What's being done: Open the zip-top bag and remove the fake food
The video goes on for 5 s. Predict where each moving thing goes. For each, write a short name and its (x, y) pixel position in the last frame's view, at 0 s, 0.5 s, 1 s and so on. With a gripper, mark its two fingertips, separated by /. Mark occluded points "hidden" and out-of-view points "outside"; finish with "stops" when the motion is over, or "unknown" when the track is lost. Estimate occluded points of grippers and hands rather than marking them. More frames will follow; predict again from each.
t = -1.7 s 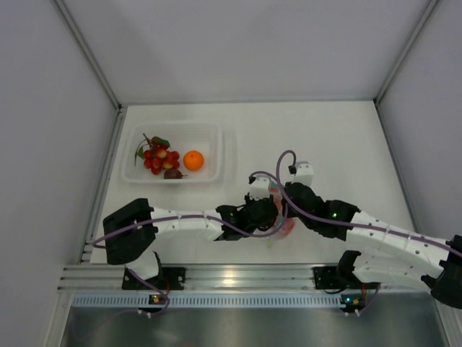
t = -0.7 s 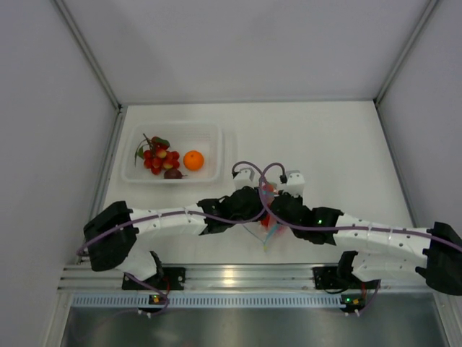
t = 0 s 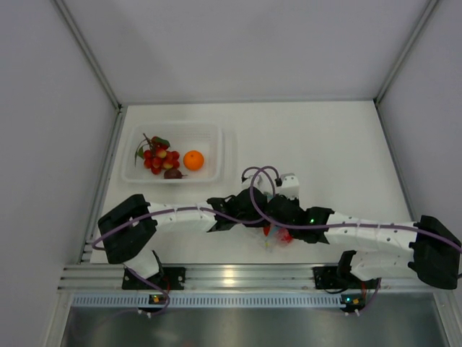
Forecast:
clear zip-top bag with blue seal: (271, 220) (274, 220) (277, 220) (283, 221) (287, 222) (292, 223) (295, 224) (293, 224) (285, 224) (280, 224) (279, 221)
toy carrot with green leaves: (270, 211) (273, 209) (277, 208) (283, 209) (287, 210) (293, 210) (296, 212) (294, 212) (288, 211) (283, 211) (279, 213)
red toy pepper: (284, 232) (288, 232) (292, 232) (298, 233) (304, 234) (309, 237) (313, 238) (310, 237) hidden hidden hidden
robot's left gripper: (263, 221)/(272, 221) (261, 214)/(274, 216) (267, 213)/(278, 214) (276, 215)/(286, 217) (282, 218)/(290, 220) (286, 220)/(296, 223) (289, 222)/(297, 224) (290, 225)/(292, 226) (276, 219)/(280, 220) (275, 224)/(280, 225) (273, 226)/(278, 227)
robot's right gripper: (279, 210)/(279, 210) (282, 210)/(282, 210) (288, 212)/(288, 212) (296, 213)/(296, 213) (301, 215)/(301, 215) (307, 216)/(307, 216) (311, 218)/(311, 218) (308, 217)/(308, 217) (290, 214)/(290, 214) (284, 208)/(284, 208) (287, 199)/(287, 199)

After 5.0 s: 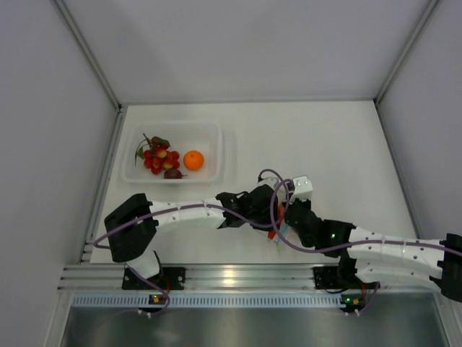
clear zip-top bag with blue seal: (279, 221) (272, 218) (269, 218) (270, 218) (268, 217) (267, 217) (275, 215) (284, 214) stops
toy carrot with green leaves: (279, 213) (268, 213) (259, 216) (263, 220) (258, 203) (246, 176) (213, 141) (203, 143) (208, 148) (208, 154) (208, 155)
robot's left gripper: (273, 227)/(277, 228) (260, 227)/(265, 228) (250, 229)/(255, 230) (255, 233)/(259, 235) (252, 219)/(256, 221) (251, 195)/(254, 196) (211, 160)/(216, 158) (199, 157)/(204, 156) (204, 161)/(209, 161) (204, 166)/(211, 165) (192, 152)/(215, 146)
robot's right gripper: (287, 199)/(287, 199) (286, 198)/(286, 198) (285, 192)/(285, 192) (278, 194)/(278, 194) (275, 196)/(275, 196) (275, 200)/(275, 200) (286, 197)/(286, 197) (296, 194)/(296, 194) (298, 194)/(298, 194) (298, 194)/(298, 194) (294, 192)/(294, 192)

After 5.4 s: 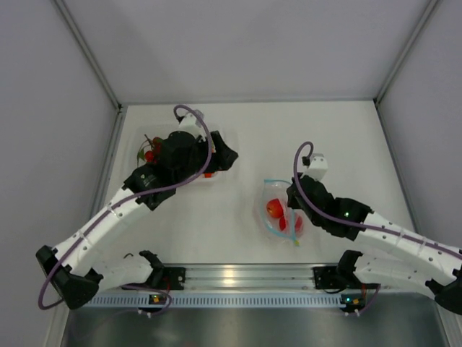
clear zip-top bag with blue seal: (280, 212) (279, 208) (286, 211) (294, 215) (291, 215) (281, 213) (270, 209) (263, 207) (261, 205) (263, 206) (265, 205)
round red toy apple: (275, 208) (272, 206) (284, 208) (296, 209) (302, 210) hidden hidden hidden hidden (261, 208) hidden
red toy pepper: (290, 223) (286, 221) (295, 224) (306, 227) (306, 230) (290, 228) (270, 225) (257, 224) stops
robot's left gripper: (218, 156)/(236, 154) (270, 184)/(270, 184) (278, 194)/(278, 194) (275, 206)/(275, 206) (261, 206)/(261, 206) (230, 180)/(230, 180) (251, 202)/(258, 203) (253, 208)/(265, 211) (242, 199)/(257, 200) (249, 197)/(266, 198) (256, 194)/(273, 194)
robot's right gripper: (289, 189)/(289, 189) (288, 185)/(288, 185) (292, 184)/(292, 184) (307, 197)/(307, 197) (307, 204)/(307, 204) (275, 194)/(275, 194) (274, 197)/(274, 197) (280, 198)/(280, 198) (280, 204)/(280, 204) (280, 212)/(280, 212) (281, 215)/(281, 215)

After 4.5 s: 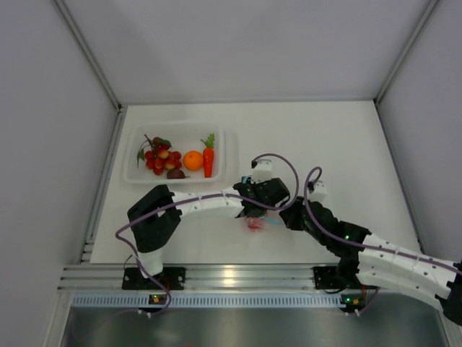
clear zip-top bag with blue seal: (263, 206) (265, 205) (267, 204) (268, 203) (272, 202) (279, 202) (285, 203) (289, 203) (289, 203) (283, 205) (270, 208)
round red toy apple: (261, 207) hidden hidden hidden hidden (279, 205) (285, 205) (290, 205) (290, 205) (290, 205) hidden
red toy pepper: (256, 222) (258, 220) (259, 219) (262, 218) (268, 217) (272, 217) (276, 217) (280, 217) (280, 217) (277, 220) (270, 229)
robot's left gripper: (249, 197)/(266, 198) (256, 194)/(273, 194) (258, 192)/(274, 192) (266, 195)/(266, 195) (266, 194)/(271, 195) (273, 191)/(283, 192) (283, 194)/(296, 196) (286, 195)/(304, 197) (287, 195)/(303, 197) (277, 198)/(293, 201) (262, 204)/(278, 209)
robot's right gripper: (281, 212)/(281, 212) (281, 215)/(281, 215) (284, 214)/(284, 214) (285, 201)/(285, 201) (289, 203)/(289, 203) (294, 213)/(294, 213) (299, 213)/(299, 213) (301, 212)/(301, 212) (301, 212)/(301, 212) (303, 204)/(303, 204) (293, 199)/(293, 199)

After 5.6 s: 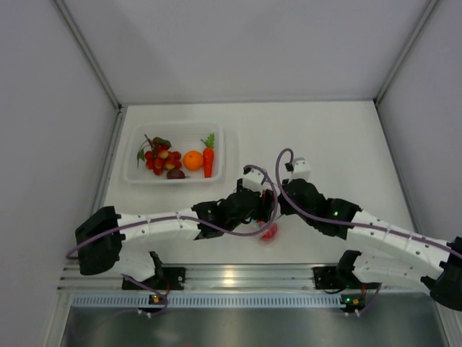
clear zip-top bag with blue seal: (263, 211) (261, 206) (260, 202) (264, 203) (267, 204) (268, 204) (270, 204) (273, 205) (274, 203) (275, 201) (276, 199)
round red toy apple: (265, 200) (250, 184) (230, 167) hidden (187, 145) stops
red toy pepper: (268, 231) (264, 226) (265, 220) (266, 220) (268, 220) (269, 221) (270, 221) hidden hidden (274, 222) (275, 219)
robot's left gripper: (258, 198)/(274, 205) (254, 189)/(271, 194) (207, 166)/(224, 162) (181, 151)/(197, 144) (171, 150)/(192, 140) (183, 138)/(204, 129) (245, 169)/(270, 176) (265, 201)/(293, 205) (277, 206)/(300, 207) (290, 208)/(297, 208) (283, 204)/(293, 204)
robot's right gripper: (278, 198)/(278, 198) (280, 194)/(280, 194) (282, 192)/(282, 192) (286, 191)/(286, 191) (289, 191)/(289, 191) (288, 193)/(288, 193) (285, 193)/(285, 193) (287, 192)/(287, 192) (292, 193)/(292, 193) (291, 194)/(291, 194) (289, 189)/(289, 189)

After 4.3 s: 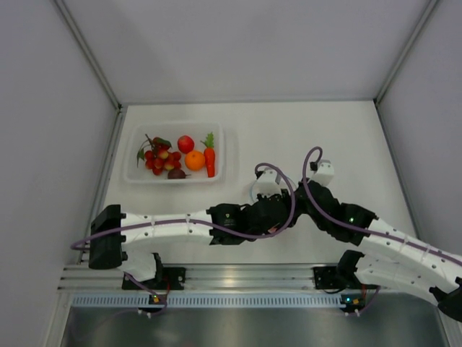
clear zip-top bag with blue seal: (275, 202) (275, 200) (277, 199) (281, 201) (285, 205) (272, 207) (257, 209) (257, 208) (257, 207) (262, 209) (267, 212)
red toy pepper: (274, 223) (275, 220) (276, 217) (281, 219) (288, 224) (280, 227) (270, 228) (268, 221) (266, 214) hidden hidden
robot's left gripper: (291, 208)/(297, 208) (288, 205)/(294, 206) (250, 190)/(264, 190) (266, 187)/(272, 188) (270, 207)/(281, 208) (273, 215)/(288, 217) (241, 191)/(258, 191) (253, 198)/(269, 202) (247, 212)/(266, 216) (254, 212)/(274, 216) (258, 210)/(278, 213)
robot's right gripper: (292, 195)/(292, 195) (288, 190)/(288, 190) (291, 188)/(291, 188) (291, 189)/(291, 189) (298, 193)/(298, 193) (302, 199)/(302, 199) (271, 198)/(271, 198) (266, 169)/(266, 169) (266, 192)/(266, 192) (279, 199)/(279, 199) (281, 210)/(281, 210)

